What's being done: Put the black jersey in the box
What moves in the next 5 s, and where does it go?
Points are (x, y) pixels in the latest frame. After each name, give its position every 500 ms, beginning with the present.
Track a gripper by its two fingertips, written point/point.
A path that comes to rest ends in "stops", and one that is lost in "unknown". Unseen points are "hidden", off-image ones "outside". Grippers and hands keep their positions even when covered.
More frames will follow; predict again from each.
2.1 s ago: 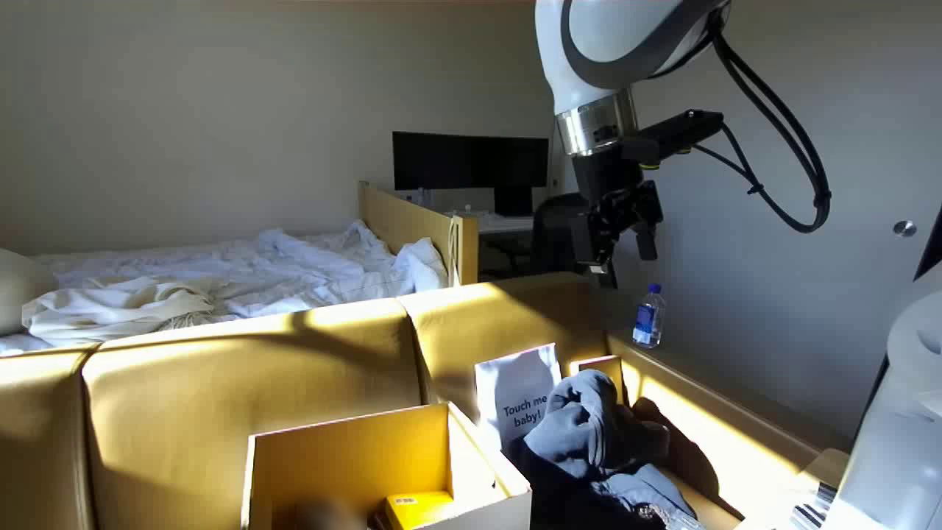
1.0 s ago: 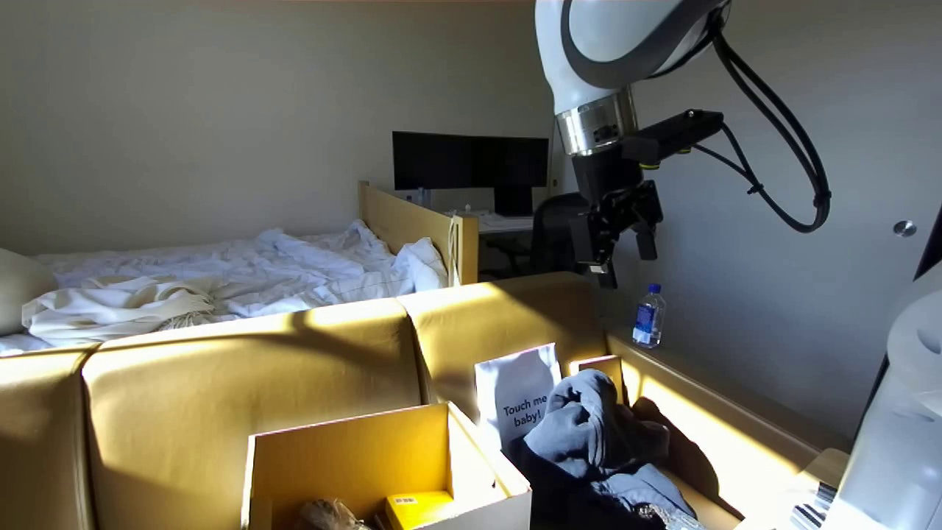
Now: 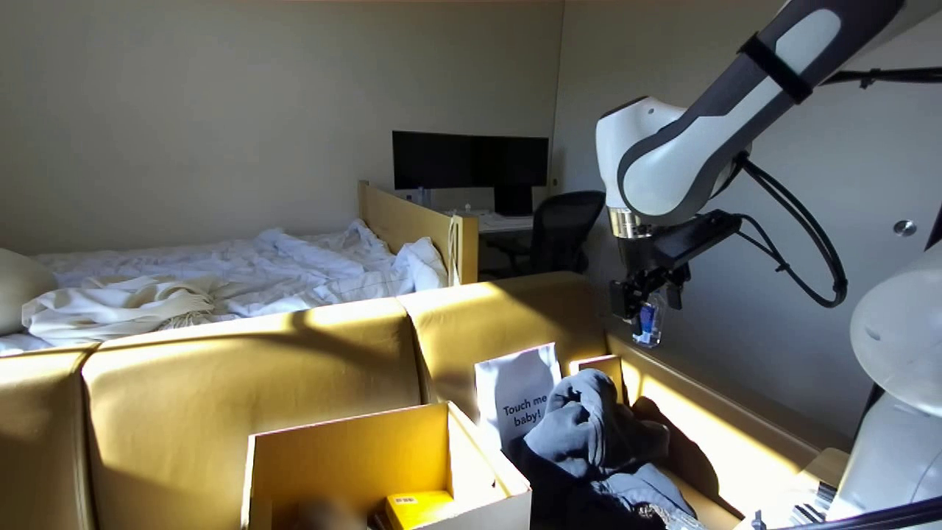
gripper: (675, 309)/(639, 333) (674, 309)/(637, 333) (648, 324)/(613, 345) (650, 390)/(615, 411) (631, 412)/(598, 432) (620, 398)/(587, 417) (600, 398)/(566, 410) (603, 394)/(579, 406) (586, 421)/(576, 424) (569, 436)/(564, 438) (573, 428)/(567, 431)

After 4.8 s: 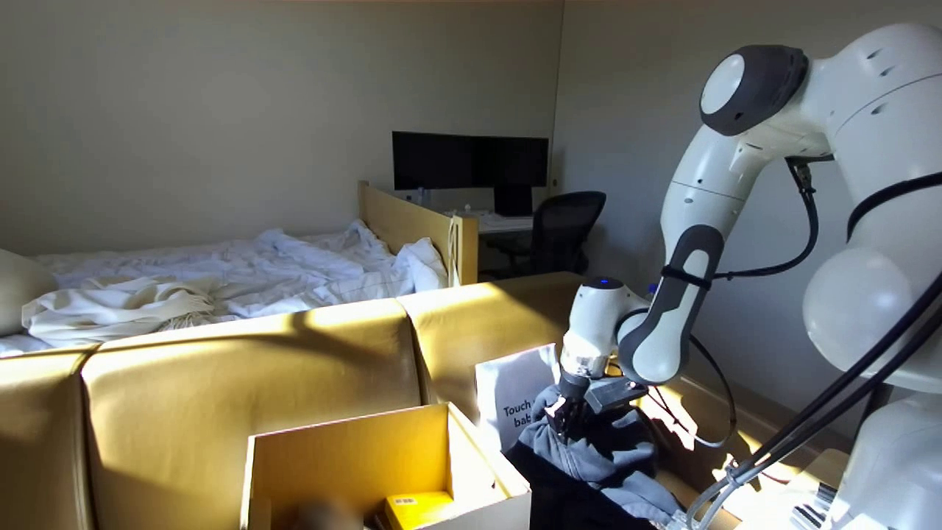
black jersey: (593, 461) (582, 442) (571, 415) (561, 372) (550, 330) (520, 298) (475, 273) (431, 248) (418, 216) (412, 181) (386, 147)
gripper: (567, 439)/(562, 441) (578, 385)/(573, 388) (578, 341)/(572, 344) (576, 334)/(571, 338) (556, 248)/(552, 251) (518, 191)/(514, 196) (465, 187)/(462, 192) (438, 131)/(434, 136) (404, 83)/(400, 89) (411, 8)/(407, 15) (378, 9)/(373, 16)

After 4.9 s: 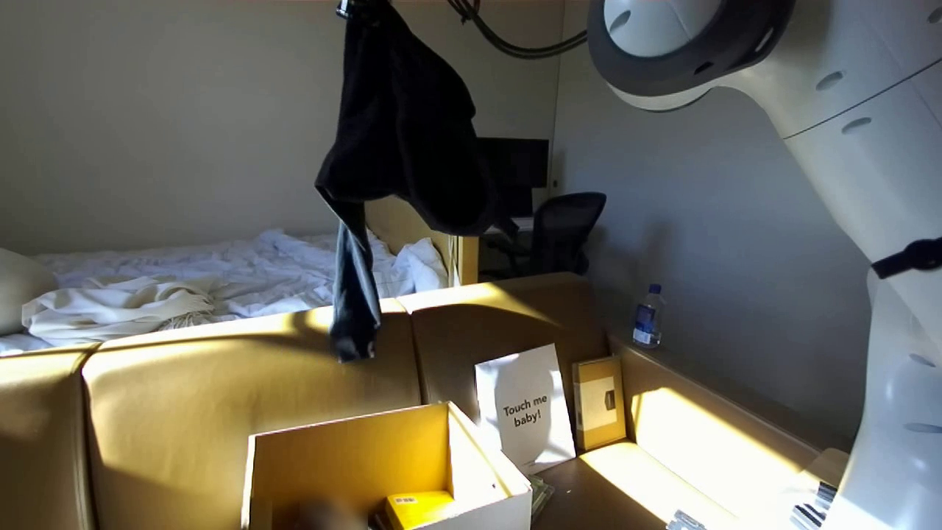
black jersey: (406, 152) (265, 122) (265, 184) (239, 280) (240, 357) (309, 380) (368, 403) (427, 427) (408, 440) (381, 472) (374, 486)
gripper: (390, 17)/(386, 24) outside outside (256, 48)/(245, 52) (257, 144)/(243, 147) (354, 194)/(343, 198) (477, 266)/(470, 272) (499, 294)/(493, 298) (401, 318)/(393, 321) (324, 405)/(314, 407) (311, 429)/(279, 435)

